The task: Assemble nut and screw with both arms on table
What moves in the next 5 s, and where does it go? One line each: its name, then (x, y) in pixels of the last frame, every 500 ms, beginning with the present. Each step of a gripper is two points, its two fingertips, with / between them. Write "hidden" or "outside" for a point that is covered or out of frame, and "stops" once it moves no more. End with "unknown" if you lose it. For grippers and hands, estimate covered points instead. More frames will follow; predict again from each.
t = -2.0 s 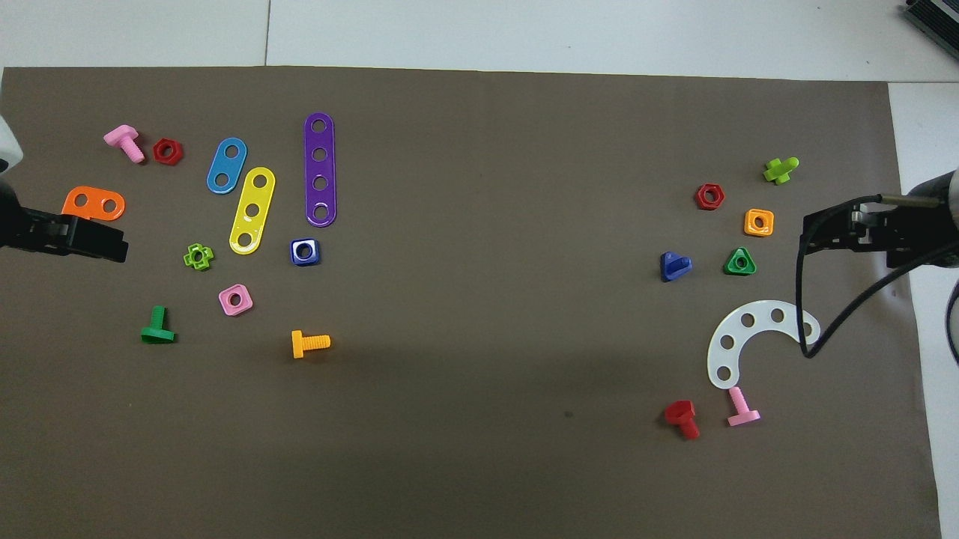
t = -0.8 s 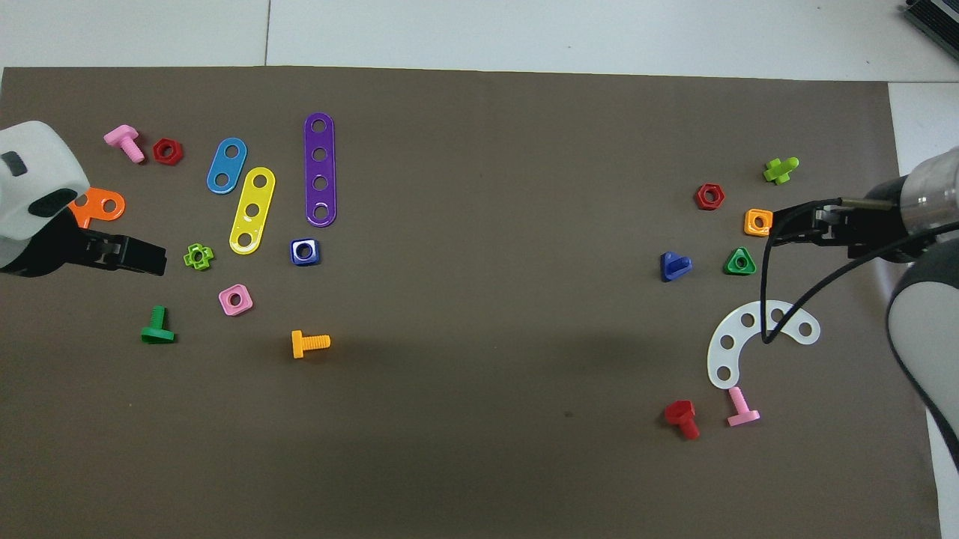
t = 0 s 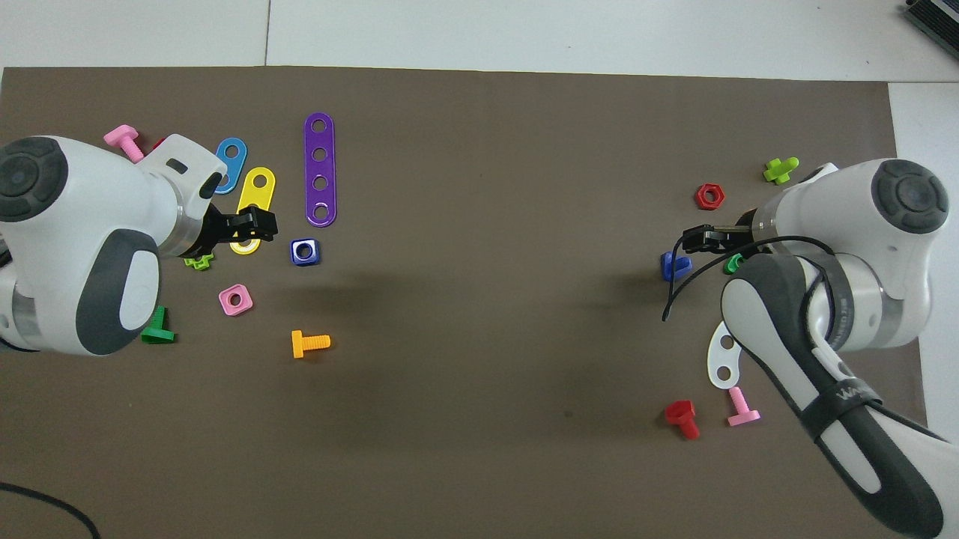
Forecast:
blue triangular-head screw: (674, 266) (674, 266) (674, 266) (674, 266) (611, 260) (539, 265) hidden hidden (463, 290) stops
robot's left gripper: (265, 230)/(207, 243) (309, 233)/(260, 246) (323, 244)/(284, 254) (321, 251)/(286, 259) (317, 253)/(291, 259) (316, 253)/(292, 258) (308, 238)/(282, 243) (342, 241)/(315, 248) (427, 268)/(401, 277) (472, 285)/(447, 295) (474, 280)/(449, 289)
robot's right gripper: (745, 250)/(691, 246) (707, 259)/(661, 256) (697, 265)/(666, 264) (682, 261)/(672, 261) (601, 256)/(590, 255) (516, 271)/(504, 269) (471, 289)/(460, 287) (494, 286)/(450, 276) (595, 244)/(538, 227) (748, 228)/(681, 212) (825, 210)/(750, 191)

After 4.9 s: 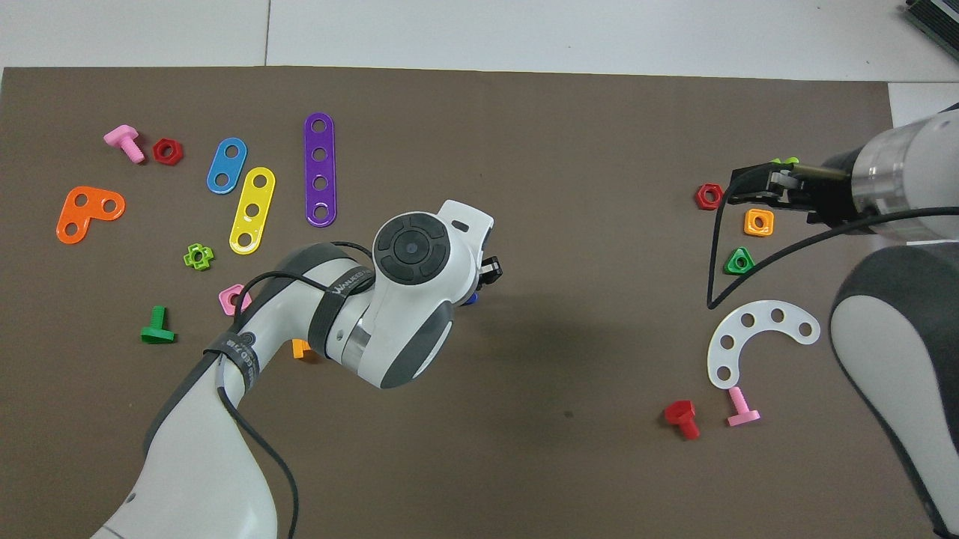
robot's left gripper: (473, 281)/(448, 290) (474, 279)/(449, 289) (473, 280)/(449, 290) (471, 287)/(446, 297) (474, 287)/(449, 296) (478, 291)/(453, 300) (485, 268)/(435, 287) (394, 204)/(336, 222) (230, 211)/(167, 215) (162, 228)/(89, 232) (118, 230)/(33, 230)
robot's right gripper: (809, 212)/(736, 194) (861, 210)/(784, 193) (855, 224)/(778, 207) (856, 226)/(779, 209) (856, 226)/(779, 210) (855, 226)/(778, 210) (854, 226)/(777, 210) (854, 226)/(776, 210) (857, 228)/(778, 214) (856, 230)/(777, 216) (861, 250)/(780, 239)

